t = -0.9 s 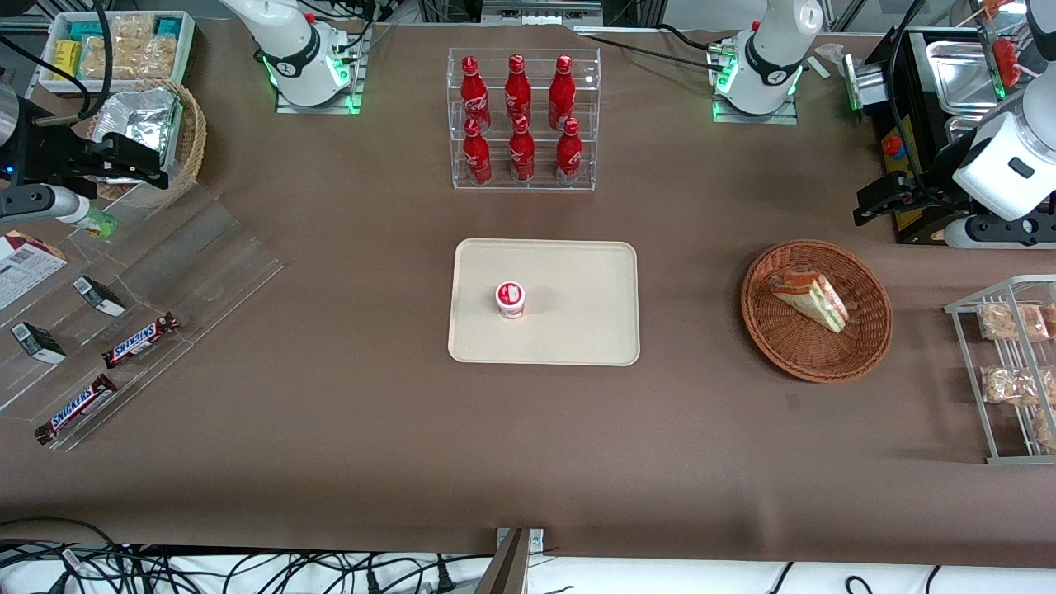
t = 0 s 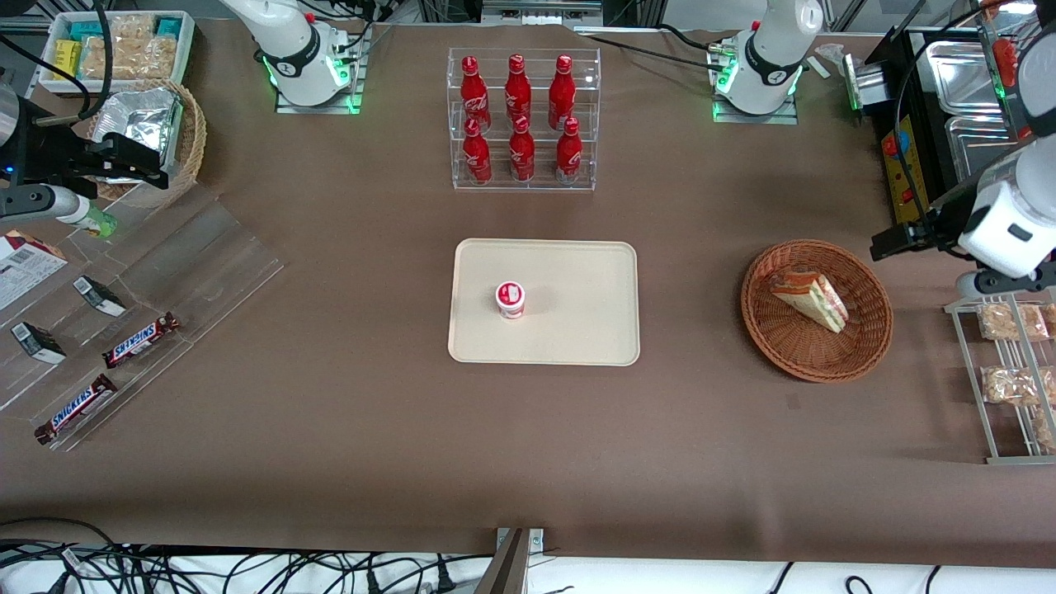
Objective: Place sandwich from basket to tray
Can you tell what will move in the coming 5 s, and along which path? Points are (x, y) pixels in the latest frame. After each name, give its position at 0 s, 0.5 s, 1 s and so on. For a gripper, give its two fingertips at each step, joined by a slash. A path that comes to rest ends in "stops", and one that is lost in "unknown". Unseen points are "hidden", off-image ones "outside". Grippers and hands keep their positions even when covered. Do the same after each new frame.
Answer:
wrapped triangular sandwich: (812, 300) (812, 300) (812, 300) (812, 300) (812, 301) (813, 304) (817, 305) (780, 297) (708, 297) (636, 297) (589, 297)
gripper: (873, 253)/(934, 244) (845, 291)/(891, 269) (818, 304)/(854, 277) (810, 302)/(842, 277) (801, 306)/(828, 281) (807, 304)/(818, 293) (816, 301)/(824, 295) (774, 296)/(784, 290) (678, 287)/(690, 286) (597, 279)/(607, 280) (584, 287)/(593, 288)

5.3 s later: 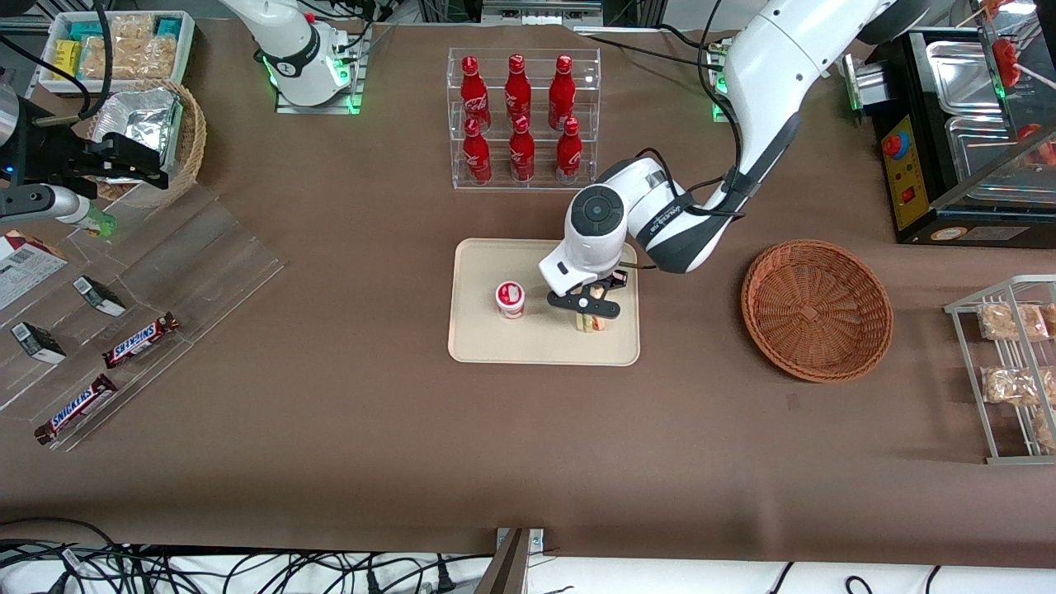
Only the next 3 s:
gripper: (585, 287)/(592, 288) (578, 286)/(599, 289) (578, 306)/(628, 305) (676, 305)/(732, 286) (731, 305)/(789, 286) (839, 274)/(904, 268) (854, 252)/(922, 259)

